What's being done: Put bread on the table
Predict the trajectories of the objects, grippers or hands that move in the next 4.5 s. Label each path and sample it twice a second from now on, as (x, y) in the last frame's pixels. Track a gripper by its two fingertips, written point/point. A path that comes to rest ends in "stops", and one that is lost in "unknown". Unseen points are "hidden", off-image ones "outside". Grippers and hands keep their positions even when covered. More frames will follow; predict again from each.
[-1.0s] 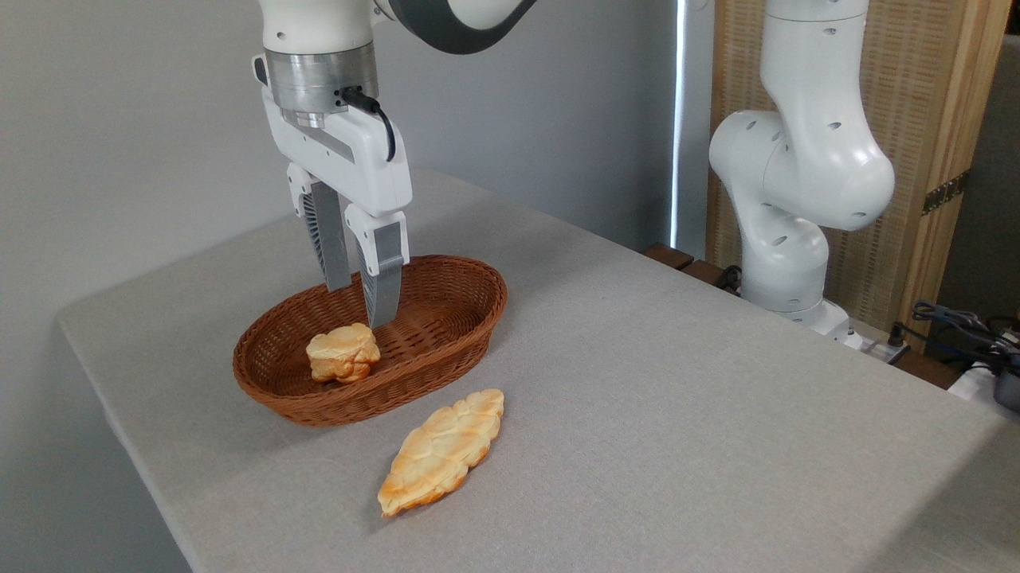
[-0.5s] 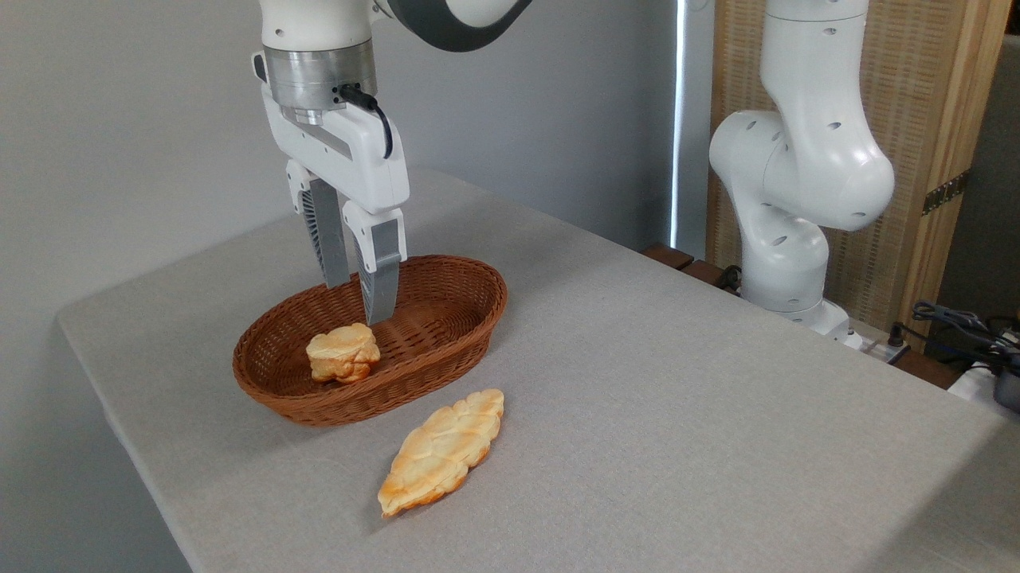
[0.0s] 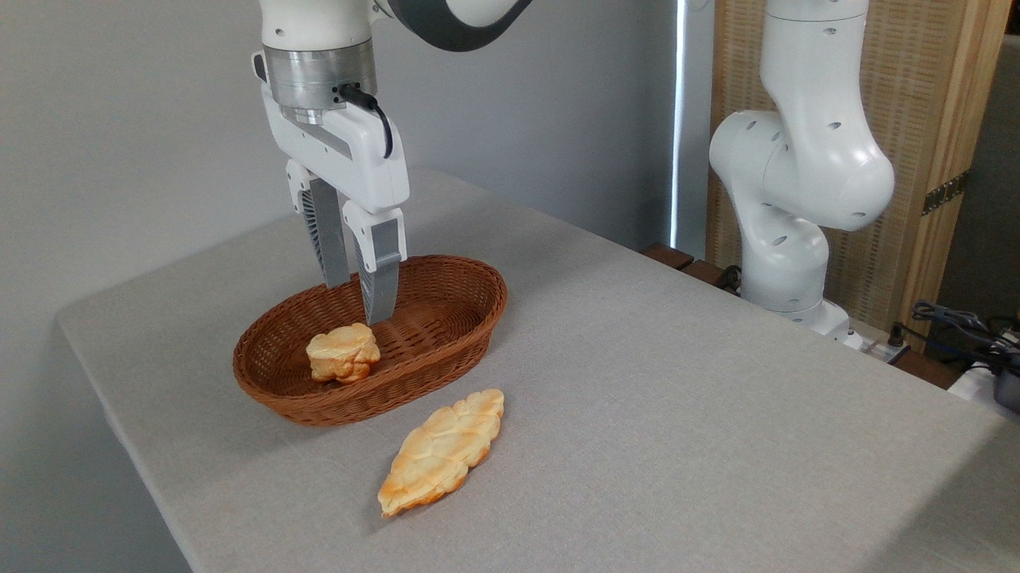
small golden bread roll: (343, 353) (343, 353) (343, 353) (342, 353) (340, 353) (338, 352) (333, 335) (441, 330) (517, 363) (542, 379)
robot gripper: (338, 285)/(379, 323) (336, 280)/(376, 320) (335, 302)/(367, 340) (336, 329)/(361, 363) (335, 333)/(355, 364) (333, 338)/(350, 364) (327, 319)/(348, 347) (428, 312)/(461, 336) (484, 343)/(528, 372) (484, 357)/(537, 387)

